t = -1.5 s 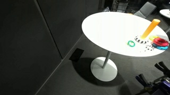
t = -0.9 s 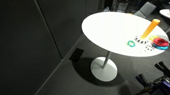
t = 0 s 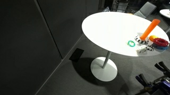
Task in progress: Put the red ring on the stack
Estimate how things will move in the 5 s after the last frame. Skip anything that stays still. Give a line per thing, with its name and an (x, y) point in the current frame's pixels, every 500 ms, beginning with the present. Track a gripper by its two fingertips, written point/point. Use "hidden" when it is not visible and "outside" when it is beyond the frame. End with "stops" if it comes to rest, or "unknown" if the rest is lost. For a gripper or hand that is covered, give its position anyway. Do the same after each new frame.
gripper: outside outside/(167, 7) (165, 17)/(160, 20) (164, 23)/(161, 27) (165, 24)/(161, 28) outside/(168, 32) outside/(169, 37) (169, 36)/(164, 42) (169, 40)/(163, 45) (167, 40)/(161, 44) (165, 41)/(159, 45)

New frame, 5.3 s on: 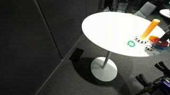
red ring: (161, 42) (161, 42) (162, 42) (167, 35) (169, 27) (169, 18) (165, 14) (160, 16) (160, 17) stops
gripper: (164, 41)/(158, 45) (161, 44)/(158, 46) (161, 43)/(159, 44) (166, 38)/(164, 39) outside/(169, 30) outside/(169, 21) (165, 16)/(163, 17) (159, 18)/(157, 19) (159, 19)/(158, 20) stops

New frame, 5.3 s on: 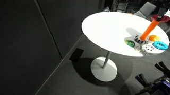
red ring: (161, 18) (160, 18) (158, 18) (159, 18) (160, 20) (159, 21) (157, 21) (157, 21) (157, 21) (151, 28) (143, 37)
gripper: (160, 20)/(158, 21) (159, 20)/(157, 21) (157, 19)/(155, 21) (157, 20)/(156, 21) (159, 20)/(157, 22) (163, 19)/(158, 23) (164, 19)/(159, 22) (165, 16)/(160, 20) (163, 18)/(159, 22) (164, 22)/(160, 26) (165, 22)/(161, 25)

